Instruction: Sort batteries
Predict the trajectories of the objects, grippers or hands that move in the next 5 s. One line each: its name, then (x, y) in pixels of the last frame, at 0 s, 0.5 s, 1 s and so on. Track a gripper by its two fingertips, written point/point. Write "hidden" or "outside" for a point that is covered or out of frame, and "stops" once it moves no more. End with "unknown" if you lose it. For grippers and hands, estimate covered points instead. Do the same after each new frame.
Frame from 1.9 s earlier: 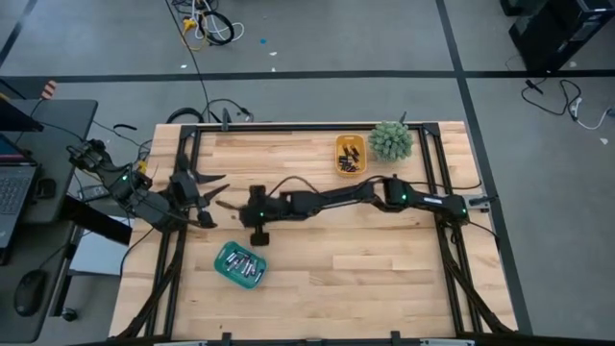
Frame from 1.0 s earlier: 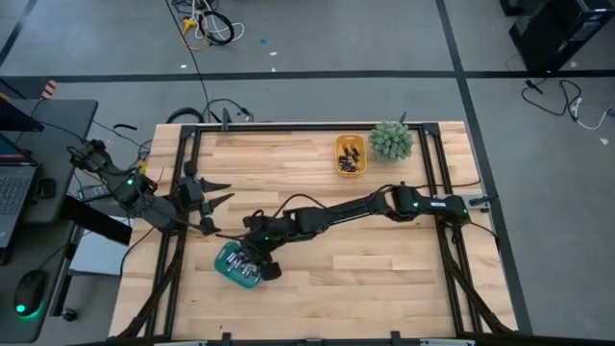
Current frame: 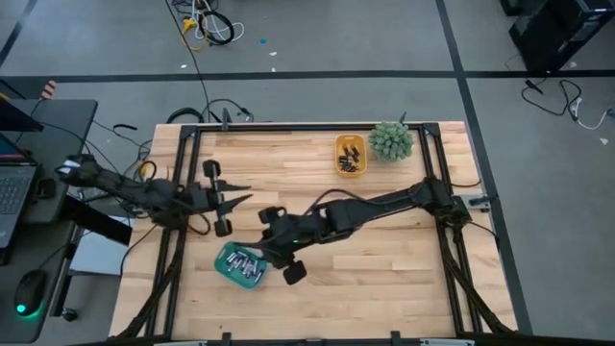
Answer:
robot's left gripper: (250, 188)/(251, 194) (248, 191)/(247, 198) (216, 183)/(215, 189) (243, 171)/(244, 177) (232, 175)/(233, 180) (238, 187)/(238, 193) (239, 206)/(237, 211) (221, 203)/(220, 208) (242, 202)/(242, 205) (235, 184)/(235, 187) (233, 182)/(233, 185)
robot's right gripper: (260, 261)/(256, 252) (297, 254)/(293, 243) (343, 225)/(343, 214) (371, 187)/(372, 177) (401, 189)/(401, 179) (393, 199)/(392, 190) stops

